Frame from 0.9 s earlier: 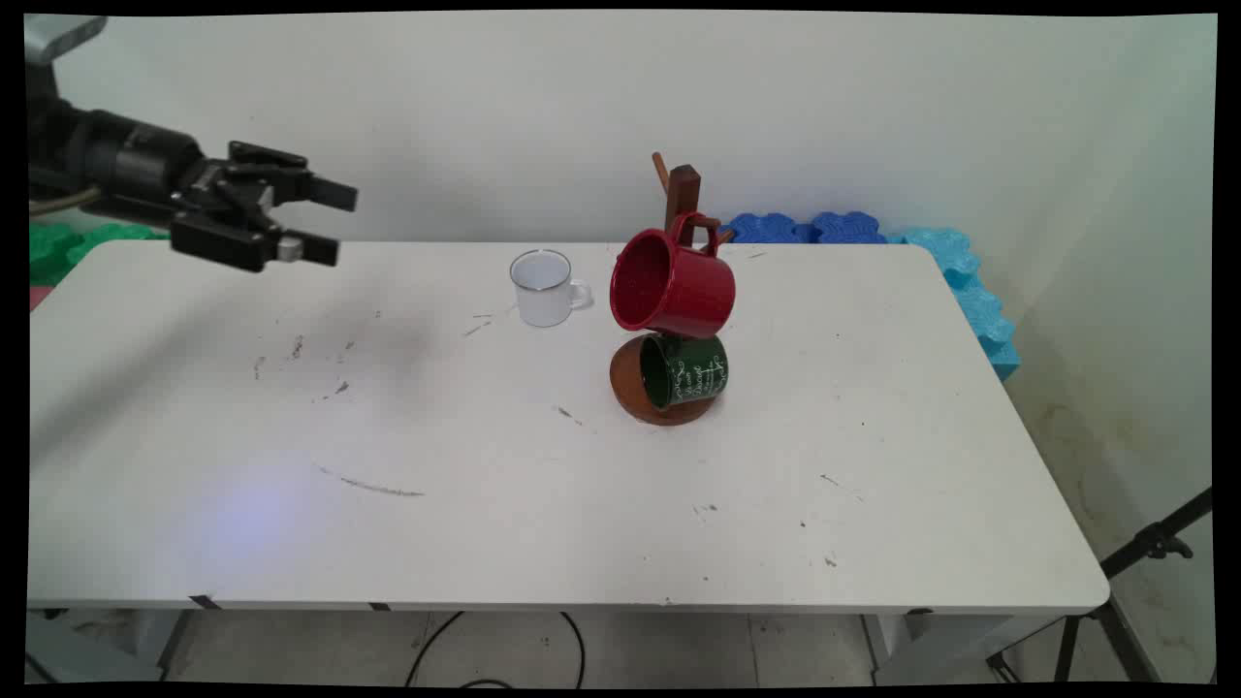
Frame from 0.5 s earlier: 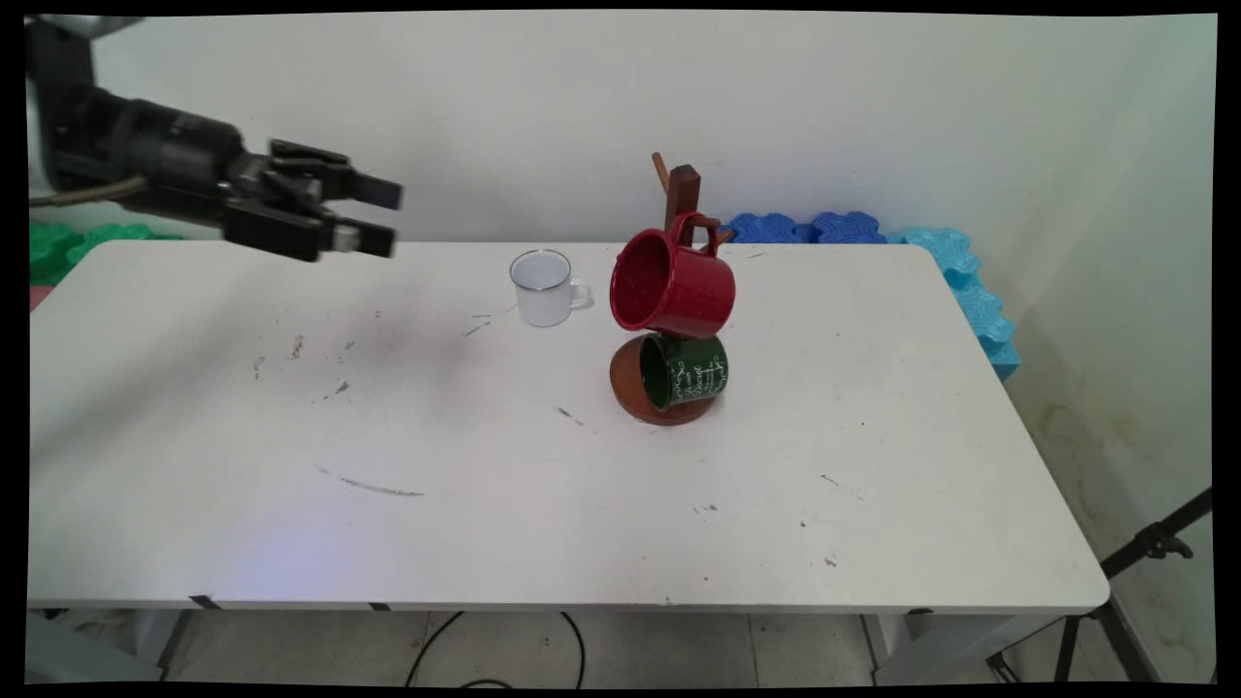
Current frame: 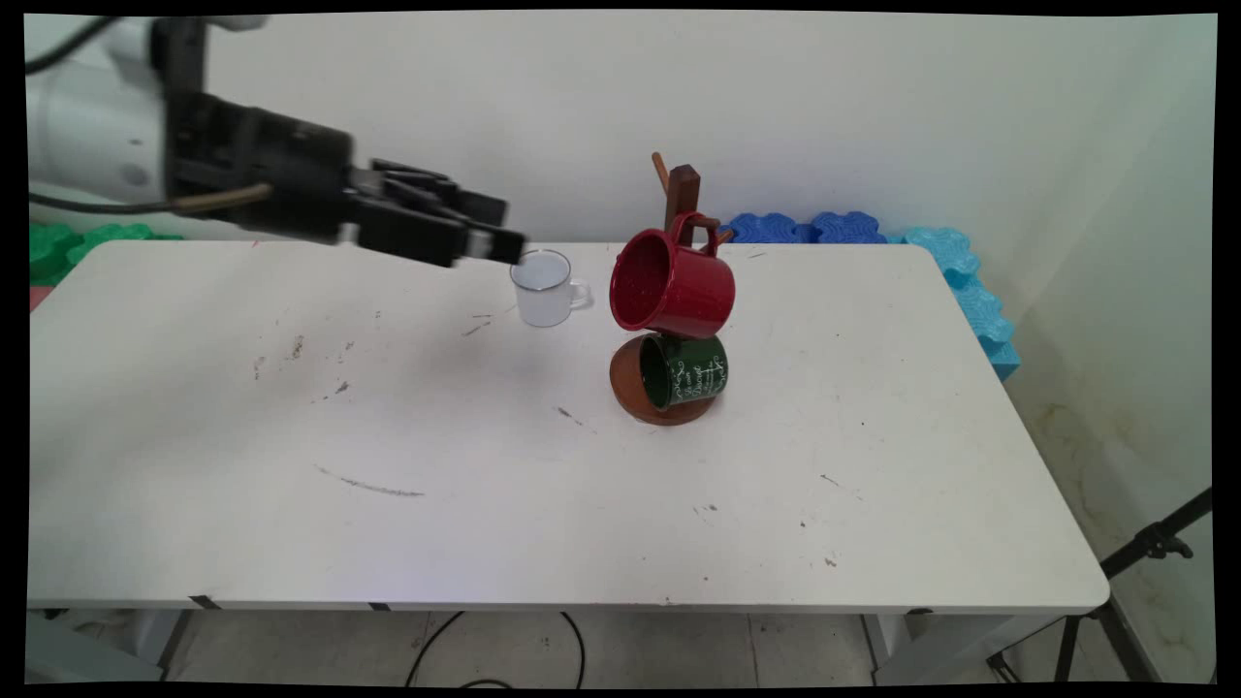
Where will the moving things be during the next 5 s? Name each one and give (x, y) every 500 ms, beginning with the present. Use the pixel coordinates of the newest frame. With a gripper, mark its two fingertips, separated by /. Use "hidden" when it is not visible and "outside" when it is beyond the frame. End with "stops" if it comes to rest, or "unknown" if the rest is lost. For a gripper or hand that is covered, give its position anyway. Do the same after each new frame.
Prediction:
red mug: (673, 281) (673, 281) (673, 281) (673, 281) (673, 281) (675, 281) (686, 277) (698, 274) (660, 272) (611, 271) (557, 271)
black robot gripper: (522, 248)/(504, 211) (625, 270)/(586, 235) (685, 301)/(644, 273) (701, 307)/(658, 279) (718, 313)/(673, 284) (733, 317)/(689, 289) (741, 311)/(710, 292) (749, 306)/(731, 294) (703, 310)/(690, 299) (644, 316)/(634, 304) (581, 324)/(573, 310)

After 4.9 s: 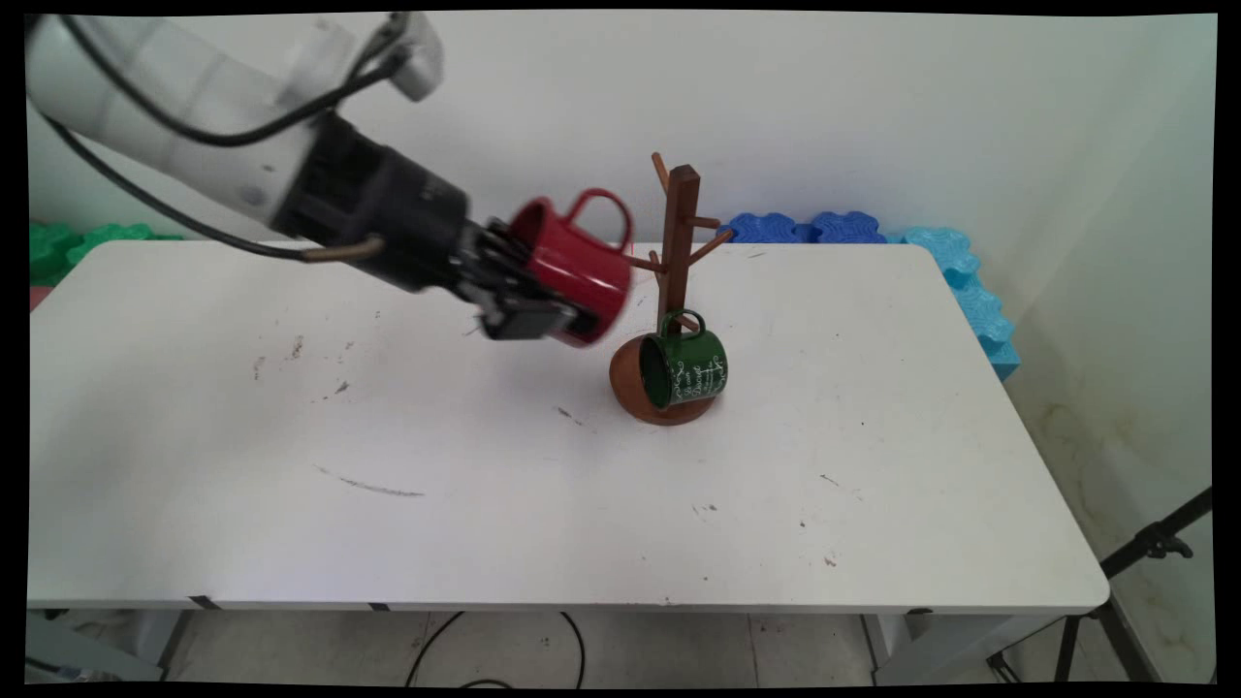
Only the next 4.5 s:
red mug: (568, 269) (482, 284) (416, 309) (405, 336) (428, 340) (468, 335) (502, 328) stops
black robot gripper: (593, 322)/(586, 308) (498, 338)/(493, 323) (424, 363)/(423, 347) (407, 386)/(408, 370) (433, 385)/(433, 371) (475, 379)/(475, 364) (510, 370)/(510, 357) (513, 370)/(514, 357) (511, 371)/(513, 358) (502, 378)/(506, 364)

